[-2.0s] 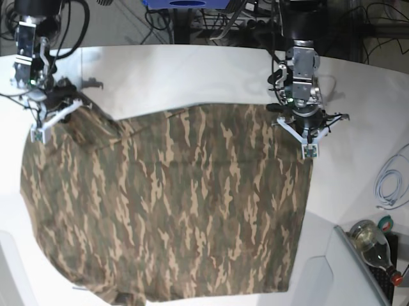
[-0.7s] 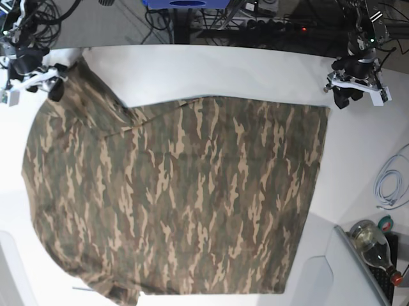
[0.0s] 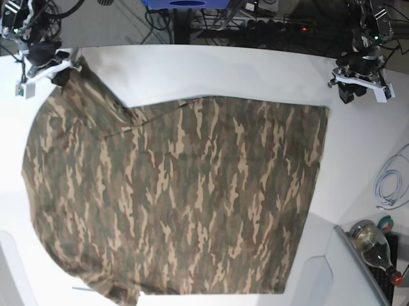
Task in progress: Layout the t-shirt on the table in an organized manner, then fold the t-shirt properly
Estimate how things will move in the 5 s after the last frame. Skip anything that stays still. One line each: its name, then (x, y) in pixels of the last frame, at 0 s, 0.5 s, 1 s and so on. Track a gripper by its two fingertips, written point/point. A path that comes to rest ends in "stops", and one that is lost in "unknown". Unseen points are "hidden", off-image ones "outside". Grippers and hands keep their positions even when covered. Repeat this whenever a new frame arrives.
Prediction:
camouflage t-shirt: (169, 191) (169, 191) (169, 189) (169, 189) (169, 187) (169, 187) (169, 187) (169, 187) (169, 187) (168, 184) (169, 182)
robot's left gripper: (355, 95)/(344, 101) (356, 97)/(344, 102) (361, 100)/(350, 106) (366, 102)/(354, 107) (374, 100)/(363, 105) (360, 94)/(336, 101) (356, 90)/(333, 99) (349, 99)/(327, 109) (321, 117)/(306, 124) (304, 115)/(304, 115) (328, 104)/(328, 104)
robot's right gripper: (60, 87)/(59, 86) (91, 82)/(91, 82) (118, 43)/(117, 43) (78, 47)/(77, 47) (74, 100)/(63, 101) (28, 129)/(13, 114) (61, 115)/(46, 109) (61, 108)/(60, 108) (61, 108)/(61, 108) (57, 106)/(56, 106) (46, 105)/(46, 105)

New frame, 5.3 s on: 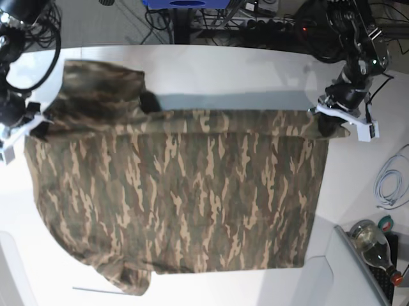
camouflage t-shirt: (170, 182) (168, 193) (168, 193) (168, 193) (168, 193) (168, 193) (173, 199) stops
robot's left gripper: (324, 133)/(323, 133) (307, 163)/(306, 163) (310, 169)/(310, 169) (310, 164)/(309, 164) (357, 158)/(332, 174) (387, 108)/(363, 120) (385, 103)/(361, 115) (367, 100)/(342, 109) (345, 106)/(319, 114) (327, 127)/(307, 140) (327, 136)/(313, 150)
robot's right gripper: (42, 137)/(41, 136) (52, 175)/(52, 175) (62, 186)/(62, 185) (61, 186)/(47, 180) (60, 124)/(38, 116) (76, 110)/(74, 110) (57, 174)/(57, 174) (78, 226)/(78, 226) (66, 217)/(42, 208) (64, 138)/(38, 131) (64, 133)/(39, 126)

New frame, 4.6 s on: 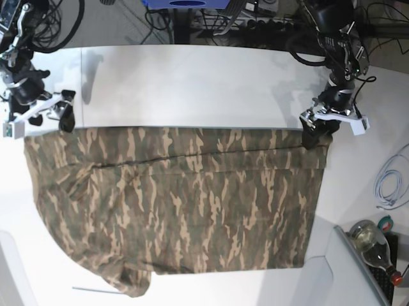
camouflage t-shirt: (175, 201) (175, 201) (175, 201) (176, 200) (176, 207) (177, 219) (180, 191) (178, 210) (179, 186) (180, 182) (181, 183)
robot's left gripper: (327, 131)/(308, 145) (325, 134)/(315, 144) (321, 134)/(317, 138) (318, 132)/(317, 132) (321, 131)/(320, 132) (336, 177)/(335, 177) (334, 135)/(334, 136) (345, 172)/(344, 172) (334, 130)/(333, 130) (336, 106)/(336, 106) (354, 180)/(353, 180)
robot's right gripper: (65, 135)/(39, 128) (65, 133)/(39, 127) (64, 133)/(38, 126) (61, 132)/(45, 117) (48, 148)/(44, 143) (32, 189)/(32, 189) (42, 156)/(41, 155) (36, 188)/(35, 188) (44, 142)/(44, 141) (46, 106)/(46, 106) (31, 188)/(30, 188)

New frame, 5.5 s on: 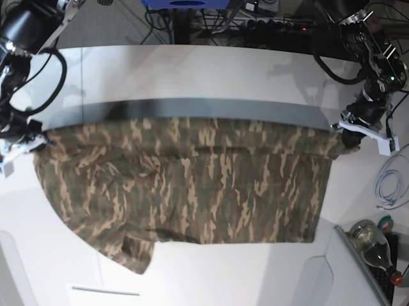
camouflage t-shirt: (181, 184) (183, 162) (184, 145) (185, 143) (185, 142) (185, 142) (185, 141) (186, 141) (188, 140) (197, 138) (197, 138)
robot's left gripper: (349, 144)/(348, 144) (344, 107)/(344, 107) (343, 82)/(342, 82) (342, 80)/(342, 80) (365, 71)/(349, 80) (401, 123)/(382, 133) (368, 146)/(368, 146) (366, 142)/(366, 142) (366, 143)/(365, 143) (373, 142)/(357, 145) (374, 142)/(358, 145)
robot's right gripper: (40, 152)/(39, 151) (48, 107)/(47, 107) (53, 86)/(52, 86) (56, 79)/(55, 79) (50, 92)/(27, 80) (22, 164)/outside (53, 196)/(32, 186) (61, 190)/(54, 187) (73, 187)/(73, 187) (116, 135)/(110, 137) (119, 195)/(90, 195)

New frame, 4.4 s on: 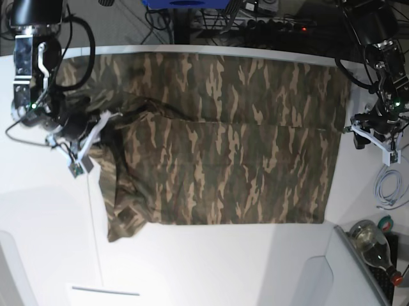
robot's left gripper: (373, 142)/(357, 145) (374, 142)/(358, 145) (377, 143)/(361, 145) (353, 179)/(338, 184) (338, 174)/(320, 180) (330, 173)/(329, 173) (340, 160)/(339, 160) (355, 133)/(338, 136) (368, 173)/(350, 182) (349, 171)/(331, 180) (340, 179)/(322, 187)
robot's right gripper: (109, 149)/(108, 149) (117, 189)/(87, 189) (108, 188)/(99, 187) (107, 192)/(107, 192) (108, 189)/(108, 189) stops

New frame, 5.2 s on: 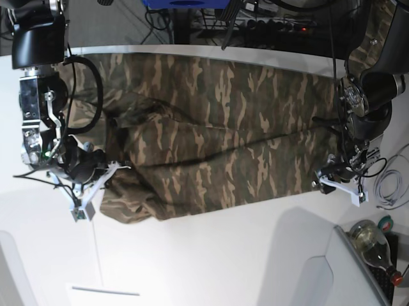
camouflage t-shirt: (197, 133) (197, 141) (193, 149) (191, 151) (193, 148) (193, 138) (192, 125) (195, 116) (197, 111) stops
robot's left gripper: (339, 179)/(321, 187) (328, 200)/(327, 201) (322, 243)/(321, 243) (323, 229)/(322, 230) (325, 224)/(324, 224) (332, 189)/(331, 190) (345, 170)/(344, 170) (347, 161)/(346, 161) (353, 163)/(352, 163) (341, 145)/(340, 145) (348, 141)/(334, 140)
robot's right gripper: (108, 188)/(107, 188) (97, 199)/(96, 199) (75, 227)/(74, 227) (71, 234)/(71, 234) (85, 224)/(85, 224) (83, 194)/(83, 194) (68, 166)/(68, 166) (74, 134)/(73, 134) (80, 114)/(80, 114) (86, 102)/(85, 102) (79, 107)/(50, 116)

